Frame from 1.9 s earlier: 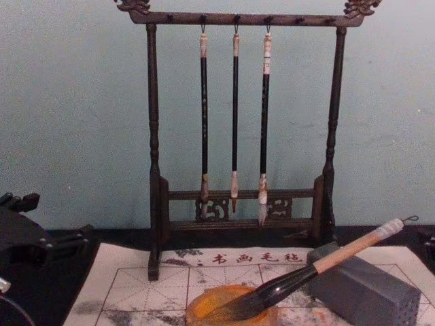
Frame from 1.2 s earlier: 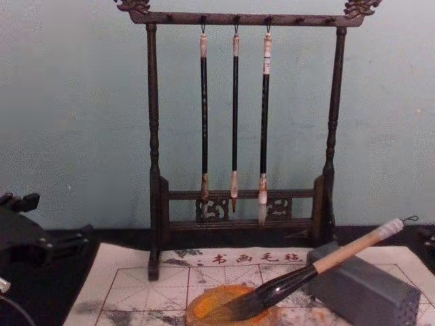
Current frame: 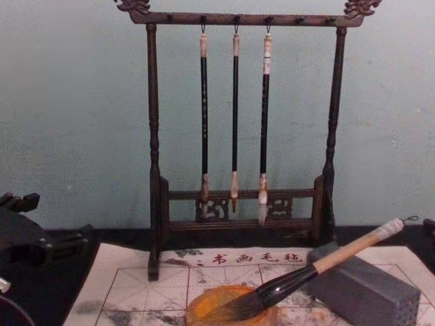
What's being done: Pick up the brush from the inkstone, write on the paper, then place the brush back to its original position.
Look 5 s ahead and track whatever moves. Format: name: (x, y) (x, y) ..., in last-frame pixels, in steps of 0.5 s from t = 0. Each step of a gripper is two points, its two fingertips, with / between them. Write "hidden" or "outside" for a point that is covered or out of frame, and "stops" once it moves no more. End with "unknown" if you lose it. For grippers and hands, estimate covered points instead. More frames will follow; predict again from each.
robot's right gripper: (429, 224)/outside (420, 217)/outside (396, 204)/(426, 231) (382, 204)/(404, 240) (372, 203)/(390, 241) (365, 203)/(381, 242) (362, 202)/(378, 241) (360, 200)/(376, 239) (361, 200)/(377, 239) (361, 201)/(377, 238) (364, 210)/(372, 230)

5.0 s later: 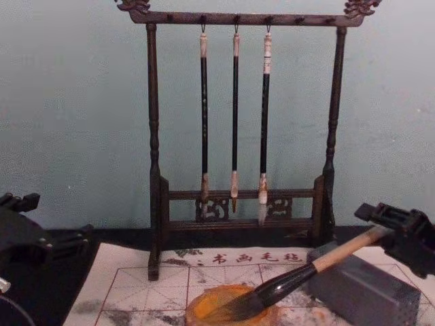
large calligraphy brush with wooden handle: (300, 275) (300, 273) (300, 273) (302, 255) (301, 245) (295, 246) (285, 249) (269, 266) (257, 270) (254, 273) (250, 276)
robot's right gripper: (364, 210)/(372, 230) (368, 217)/(372, 225) (368, 217)/(372, 225) (374, 205)/(376, 214) (377, 190)/(378, 200) (370, 189)/(371, 198) (355, 184)/(357, 192) (331, 192)/(334, 199) (311, 194)/(314, 200) (300, 195)/(303, 201) (294, 195)/(299, 200)

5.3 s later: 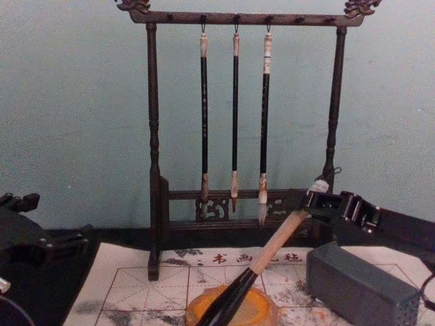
large calligraphy brush with wooden handle: (249, 276) (253, 277) (258, 278) (265, 277) (275, 275) (281, 267) (281, 253) (282, 246) (285, 246) (288, 248) (290, 252)
robot's right gripper: (293, 196)/(297, 200) (296, 196)/(300, 200) (302, 195)/(306, 198) (310, 194)/(314, 197) (320, 189)/(324, 192) (326, 183)/(331, 186) (332, 164)/(336, 169) (335, 163)/(339, 169) (341, 168)/(345, 174) (345, 176)/(349, 182) (347, 188)/(351, 194)

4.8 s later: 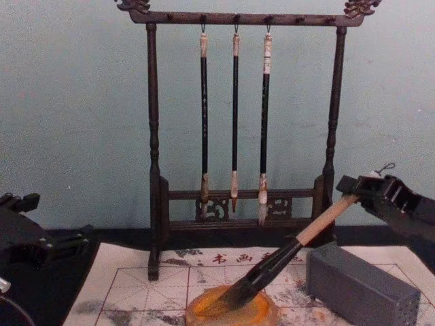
large calligraphy brush with wooden handle: (290, 250) (291, 256) (293, 262) (294, 266) stops
robot's right gripper: (346, 183)/(350, 189) (349, 194)/(353, 200) (355, 202)/(359, 209) (358, 211)/(362, 218) (358, 215)/(363, 221) (358, 215)/(363, 221) (351, 210)/(365, 228) (347, 203)/(371, 233) (347, 202)/(371, 233) (360, 204)/(386, 233) (398, 217)/(430, 230)

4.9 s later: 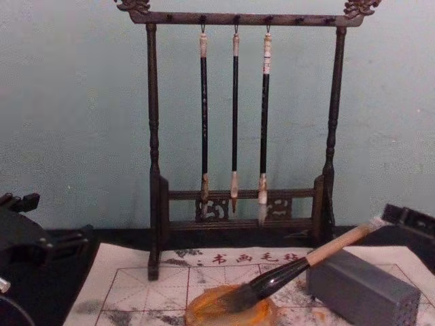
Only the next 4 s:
robot's right gripper: (389, 210)/(419, 229) (409, 247)/outside stops

